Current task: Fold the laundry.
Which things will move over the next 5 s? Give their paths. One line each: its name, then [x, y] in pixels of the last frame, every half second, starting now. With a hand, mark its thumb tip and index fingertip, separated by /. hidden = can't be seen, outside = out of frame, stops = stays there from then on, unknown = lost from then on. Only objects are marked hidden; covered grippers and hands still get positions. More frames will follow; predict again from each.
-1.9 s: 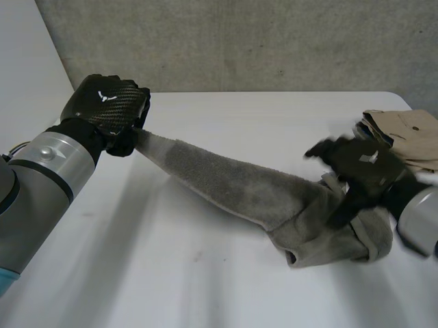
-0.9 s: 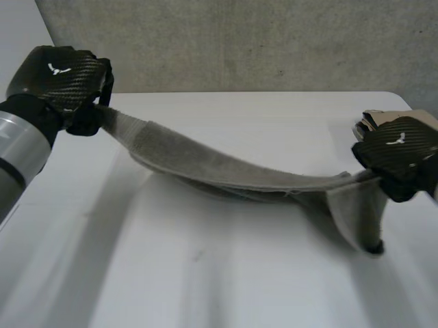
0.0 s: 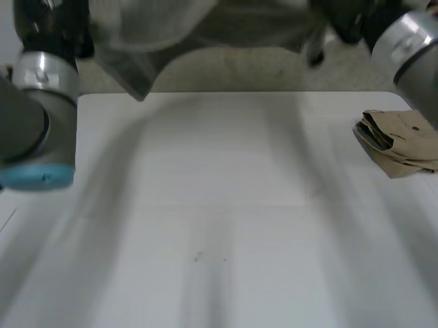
gray towel: [198, 27] [229, 181] [229, 174] [219, 177] [216, 178] [216, 178] [216, 178] [214, 177] [214, 174] [214, 172] [216, 176]
left robot hand: [89, 46]/[92, 33] [118, 178]/[123, 167] [96, 139]/[101, 128] [79, 137]/[83, 127] [73, 137]/[76, 128] [73, 138]/[76, 128] [73, 139]/[77, 129] [74, 140]/[78, 130] [75, 142]/[79, 132] [76, 144]/[80, 134] [76, 150]/[80, 141]
right robot hand: [337, 33]/[323, 19] [349, 235]/[299, 203] [337, 232]/[320, 173] [307, 249]/[290, 197] [299, 254]/[283, 209] [305, 249]/[292, 213] [305, 245]/[296, 208] [304, 235]/[297, 199] [308, 221]/[302, 194] [312, 207]/[308, 189] [326, 202]/[317, 189]

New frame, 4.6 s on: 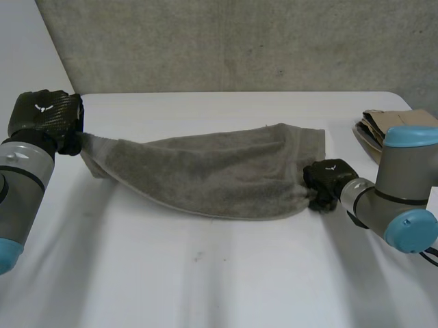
gray towel: [214, 172] [219, 186] [232, 213] [227, 158] [220, 168] [216, 177] [223, 183] [230, 189] [236, 194] [236, 191] [236, 190]
left robot hand: [77, 144]/[80, 135] [76, 173]/[82, 163] [78, 233]/[90, 221] [84, 121]/[88, 111] [78, 172]/[85, 162] [77, 210]/[85, 197] [91, 194]/[100, 169] [105, 177]/[116, 140] [117, 169]/[129, 124] [119, 193]/[135, 154] [114, 206]/[131, 170]
right robot hand: [313, 204]/[309, 189] [340, 212]/[329, 198] [388, 223]/[371, 209] [353, 123]/[345, 112] [345, 166]/[336, 155] [342, 198]/[331, 184] [353, 186]/[341, 157] [365, 173]/[352, 130] [372, 166]/[358, 113] [364, 183]/[349, 135] [360, 200]/[345, 157]

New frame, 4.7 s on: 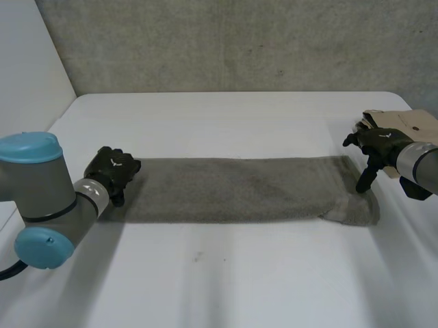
gray towel: [236, 190] [235, 190] [234, 190] [251, 195] [284, 203] [264, 207] [245, 211] [246, 213] [245, 221] [233, 227] [232, 227]
left robot hand: [120, 203]/[138, 166] [110, 208]/[126, 173] [100, 213]/[114, 180] [94, 201]/[108, 164] [90, 187]/[104, 140] [132, 212]/[147, 165] [174, 237]/[190, 190] [170, 226]/[187, 175] [153, 198]/[165, 144] [173, 181]/[185, 124] [187, 178]/[206, 116]
right robot hand: [361, 189]/[345, 144] [360, 208]/[345, 166] [360, 226]/[346, 187] [337, 188]/[329, 174] [298, 145]/[285, 133] [305, 186]/[292, 169] [312, 228]/[300, 205] [313, 228]/[303, 213] [254, 205]/[237, 179] [254, 224]/[223, 160] [263, 234]/[234, 168]

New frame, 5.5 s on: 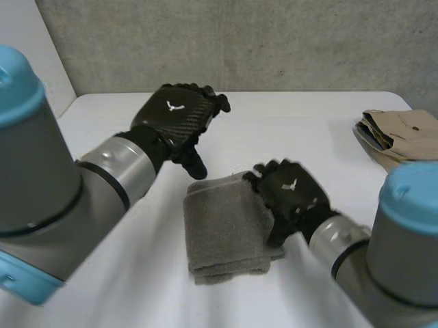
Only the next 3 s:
gray towel: [231, 227] [231, 226] [235, 215] [244, 187] [289, 166] [343, 147] [396, 128]
left robot hand: [201, 175]/[227, 109] [197, 180]/[223, 115] [195, 183]/[221, 120] [196, 184]/[221, 121] [196, 185]/[221, 123] [197, 187]/[221, 125] [198, 189]/[222, 128]
right robot hand: [273, 244]/[246, 176] [256, 261]/[231, 201] [250, 254]/[230, 207] [260, 210]/[250, 185] [306, 185]/[300, 164] [360, 165]/[357, 143] [415, 145]/[414, 122]

